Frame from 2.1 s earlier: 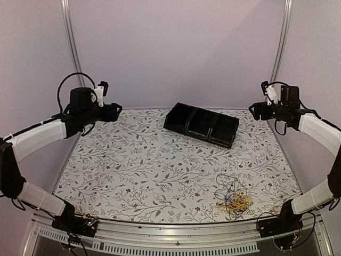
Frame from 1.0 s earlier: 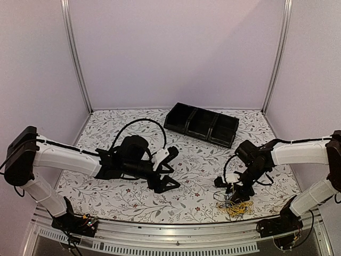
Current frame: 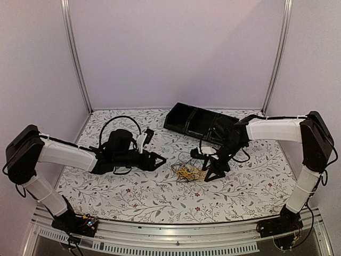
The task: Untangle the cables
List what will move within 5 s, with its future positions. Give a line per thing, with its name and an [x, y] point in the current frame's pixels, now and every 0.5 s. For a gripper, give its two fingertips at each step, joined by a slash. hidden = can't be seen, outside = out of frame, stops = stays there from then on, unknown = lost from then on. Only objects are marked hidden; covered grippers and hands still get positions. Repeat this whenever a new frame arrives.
tangled cable bundle: [188, 171] [188, 171] [188, 171] [186, 168] [177, 159] [177, 163] [178, 170] [179, 168] stops
yellow cable: [187, 173] [187, 173] [187, 173] [184, 167] [174, 147] [151, 110] [122, 65] [149, 92] [164, 93] [173, 101] [177, 104]
blue cable: [189, 164] [189, 164] [189, 164] [188, 163] [182, 157] [181, 160] [181, 165] [183, 162] [185, 159] stops
yellow cable: [188, 174] [188, 174] [188, 174] [186, 171] [176, 162] [177, 166] [178, 173] [179, 172] stops
robot's left gripper: [156, 157]/[165, 160] [169, 155]/[175, 155] [179, 161]/[182, 161] [177, 145]/[177, 145] [175, 106]/[175, 106] [177, 52]/[177, 52] outside [155, 29]/[155, 29] [163, 52]/[163, 52] [172, 52]/[172, 52] [172, 63]/[172, 63]
robot's right gripper: [206, 181]/[203, 170] [205, 172]/[204, 161] [204, 171]/[203, 160] [203, 164]/[203, 151] [183, 141]/[188, 124] [166, 151]/[167, 144] [170, 166]/[172, 162] [177, 154]/[178, 142] [201, 155]/[204, 142] [216, 176]/[217, 159] [219, 178]/[220, 160]

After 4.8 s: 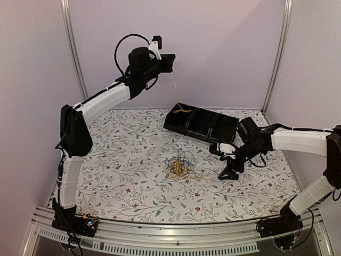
yellow cable: [177, 99] [176, 114] [181, 118] stops
blue cable: [185, 159] [185, 159] [185, 159] [185, 159] [185, 159] [185, 159] [188, 159] [188, 159] [188, 159] [187, 156] [184, 145]
robot's left gripper: [173, 56]/[173, 56] [171, 77]/[171, 77] [180, 98]/[180, 98] [180, 105]/[180, 105] [173, 107]/[183, 107] [162, 80]/[174, 80] [178, 144]/[184, 153] [191, 150]/[195, 155] [199, 150]/[200, 152] [198, 148]/[198, 148] [189, 129]/[189, 129]
robot's right gripper: [219, 178]/[221, 160] [217, 181]/[219, 164] [215, 181]/[217, 165] [213, 180]/[214, 164] [213, 180]/[213, 165] [209, 171]/[210, 156] [203, 155]/[203, 151] [201, 146]/[201, 146] [201, 146]/[201, 145] [202, 150]/[202, 138] [187, 159]/[187, 148]

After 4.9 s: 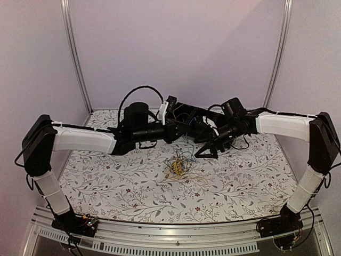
tangled cable bundle: [179, 166] [172, 166] stops
blue cable: [185, 151] [180, 128] [168, 100] [155, 77] [170, 89] [184, 101] [181, 102] [181, 108] [190, 101] [200, 93] [202, 103]
yellow cable: [178, 170] [172, 169] stops
robot's left gripper: [190, 128]/[190, 128] [178, 115]/[178, 115] [170, 36]/[170, 36] outside outside [178, 37]/[178, 37] [177, 50]/[177, 50] [178, 55]/[178, 55] [147, 69]/[164, 72] [132, 74]/[148, 74] [132, 75]/[148, 76]
robot's right gripper: [195, 157]/[194, 143] [179, 149]/[179, 146] [175, 162]/[176, 161] [175, 166]/[177, 165] [179, 152]/[180, 146] [191, 143]/[189, 131] [195, 131]/[189, 119] [182, 114]/[181, 114] [198, 74]/[198, 74] [201, 79]/[201, 79] [204, 85]/[204, 85]

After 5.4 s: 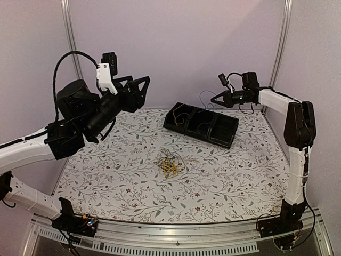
tangled cable bundle: [170, 165] [170, 165] [170, 165] [170, 165] [170, 165] [170, 165] [170, 165] [171, 165] [174, 166] [179, 166] [174, 162]
blue cable: [204, 111] [204, 116] [202, 119] [198, 120] [200, 124] stops
yellow cable: [170, 167] [170, 167] [170, 167] [170, 167] [170, 167] [170, 167] [170, 167] [171, 167] [177, 152] [197, 104] [215, 89]
robot's left gripper: [132, 78]/[149, 79] [133, 82]/[150, 83] [135, 85]/[151, 86] [133, 96]/[148, 97] [133, 99]/[147, 99] [139, 111]/[153, 113] [152, 152]/[164, 155] [156, 152]/[168, 155] [175, 153]/[183, 156] [179, 158]/[184, 159] [178, 158]/[182, 159]
robot's right gripper: [211, 101]/[211, 101] [211, 109]/[211, 109] [208, 114]/[208, 114] [201, 119]/[201, 119] [204, 120]/[209, 117] [205, 122]/[210, 117] [186, 159]/[188, 152] [190, 160]/[190, 160] [184, 136]/[184, 136] [197, 59]/[198, 58] [246, 15]/[246, 15]

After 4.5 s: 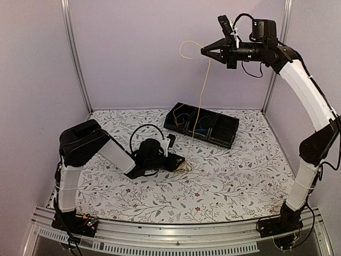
tangled cable bundle: [179, 166] [174, 162] [169, 161] [166, 164] [166, 164] [166, 164] [166, 164] [165, 164] [164, 165] stops
yellow cable: [199, 99] [216, 89] [220, 88] [203, 100] [194, 103] [191, 104] [186, 114] [177, 119] [172, 118] [170, 108] [152, 73]
robot's left gripper: [179, 158]/[184, 159] [178, 158]/[182, 159] [153, 156]/[160, 159] [171, 140]/[180, 148] [189, 121]/[199, 130] [199, 120]/[205, 125] [196, 119]/[196, 119] [183, 108]/[183, 108] [176, 103]/[176, 103] [174, 85]/[174, 85] outside
robot's right gripper: [200, 53]/[200, 53] [249, 15]/[249, 15] [255, 18]/[255, 18] [202, 59]/[202, 59] [191, 65]/[191, 65] [189, 66]/[189, 66] [187, 76]/[188, 71] [185, 135]/[190, 128] [172, 152]/[176, 144] [164, 163]/[164, 163] [161, 164]/[163, 163]

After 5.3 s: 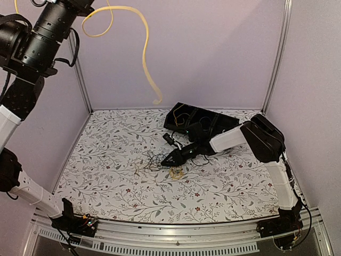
yellow cable: [123, 32] [142, 62] [141, 74] [156, 74] [165, 71] [166, 71] [166, 75] [171, 85] [173, 96] [180, 102] [186, 99]
robot's left gripper: outside [149, 32]/[149, 32] [151, 55]/[151, 55] [159, 44]/[159, 44] [172, 53]/[172, 53] [173, 51]/[173, 51] [168, 34]/[168, 34] [172, 45]/[172, 45] [177, 69]/[177, 69] [193, 79]/[193, 79] [193, 78]/[193, 78]
robot's right gripper: [162, 165]/[165, 163] [170, 142]/[172, 135] [190, 144]/[191, 135] [209, 161]/[210, 150] [217, 163]/[220, 153] [218, 162]/[220, 153] [218, 162]/[220, 152] [218, 161]/[221, 152] [219, 162]/[221, 153] [220, 164]/[222, 155] [219, 166]/[222, 157]

